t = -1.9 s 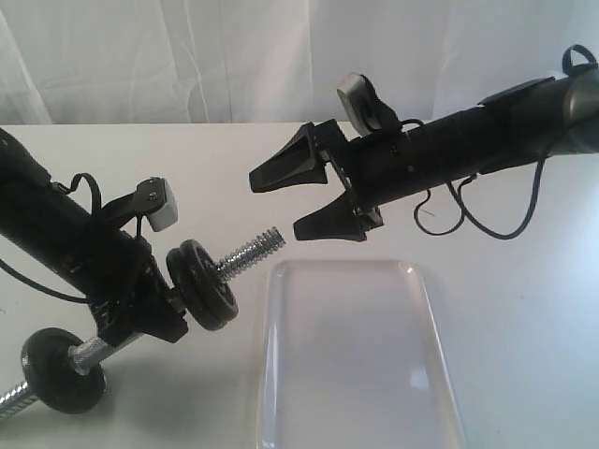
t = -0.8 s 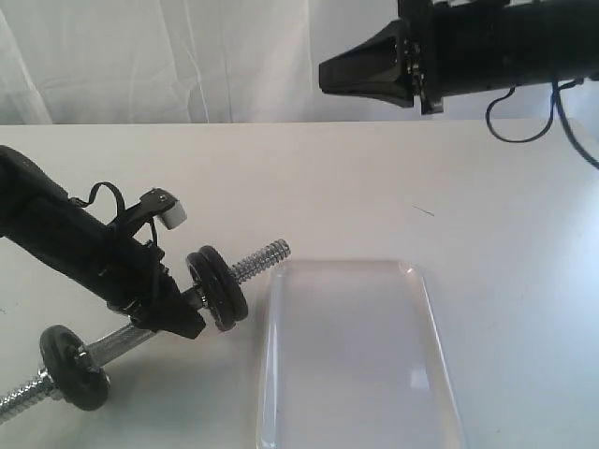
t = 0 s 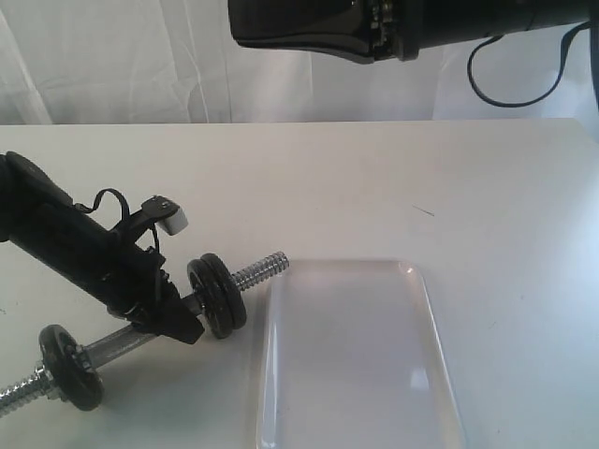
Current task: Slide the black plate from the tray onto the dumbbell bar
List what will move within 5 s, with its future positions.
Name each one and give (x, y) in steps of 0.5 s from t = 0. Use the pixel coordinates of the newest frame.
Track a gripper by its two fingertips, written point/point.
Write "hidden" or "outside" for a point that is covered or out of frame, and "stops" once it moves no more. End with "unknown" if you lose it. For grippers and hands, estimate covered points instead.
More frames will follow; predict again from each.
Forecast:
dumbbell bar with plates: (140, 334) (139, 335) (137, 335) (141, 336) (162, 335) (183, 334) (190, 332) (184, 332) (192, 337) (198, 340) (198, 340)
black weight plate: (224, 292) (222, 294) (220, 292) (218, 285) (225, 276) (233, 268) (229, 261) (216, 258) (221, 262) (225, 266) (225, 266)
robot's left gripper: (191, 326)/(202, 337) (188, 329)/(199, 340) (161, 338)/(179, 358) (158, 346)/(174, 353) (184, 349)/(203, 348) (200, 336)/(219, 330) (203, 334)/(224, 327) (194, 340)/(215, 328) (210, 337)/(232, 323) (210, 345)/(232, 333) (208, 346)/(231, 335)

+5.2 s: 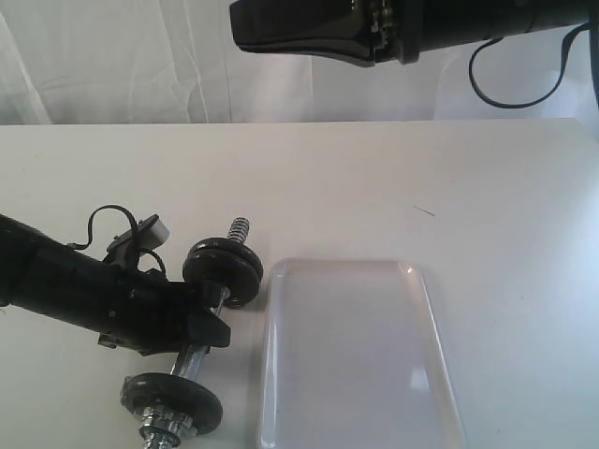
dumbbell bar with plates: (197, 340) (197, 340) (195, 340) (194, 340) (223, 336) (262, 337) (278, 338) stops
black weight plate: (226, 266) (226, 266) (225, 265) (221, 265) (239, 265) (265, 265) (276, 266) stops
white plastic tray: (355, 363) (355, 363) (355, 363) (355, 363) (355, 363) (389, 360) (402, 358) stops
robot's left gripper: (208, 346)/(231, 335) (207, 346)/(230, 335) (206, 346)/(229, 335) (205, 345)/(228, 333) (208, 335)/(234, 319) (218, 326)/(243, 308) (219, 317)/(235, 305) (135, 237)/(138, 236) (50, 193)/(53, 193) (46, 194)/(48, 194) outside
robot's right gripper: (227, 29)/(227, 29) (227, 29)/(227, 29) (227, 29)/(227, 29) (227, 29)/(227, 29) (227, 29)/(227, 29) (227, 29)/(227, 29) (227, 29)/(227, 29) (229, 36)/(229, 36) (267, 84)/(267, 84) (275, 80)/(275, 80) (276, 78)/(276, 78)

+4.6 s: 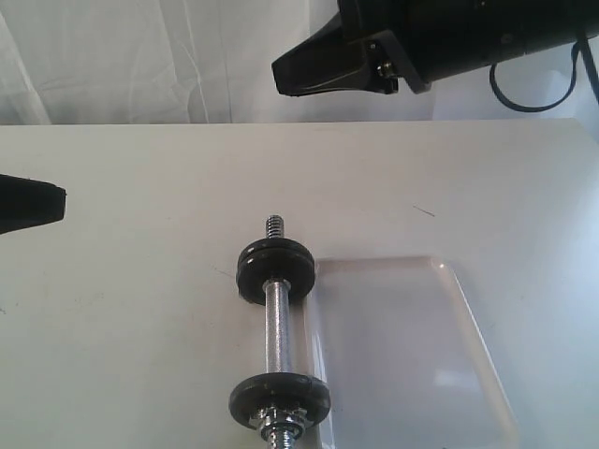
robot's left gripper: (46, 194)/(48, 194) outside outside outside outside outside outside stops
robot's right gripper: (275, 80)/(275, 80) (276, 78)/(276, 78) (276, 78)/(276, 78) (277, 75)/(277, 75) (278, 74)/(278, 74) (278, 74)/(278, 74) (278, 74)/(278, 74) (278, 74)/(278, 74) (278, 74)/(278, 74) (301, 15)/(301, 15) outside

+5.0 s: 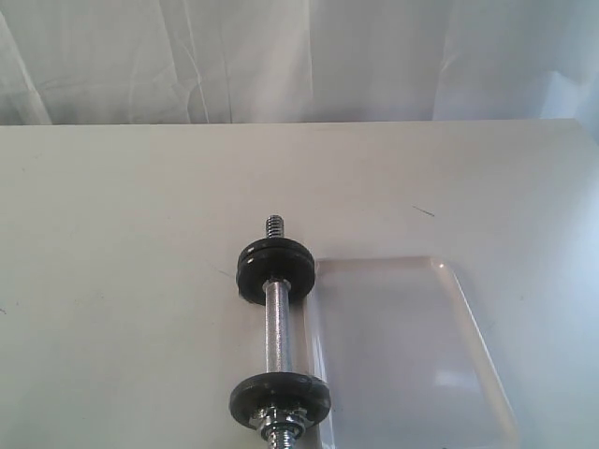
robot's right gripper: outside outside outside (584, 349)/(584, 349) outside outside outside outside outside outside outside

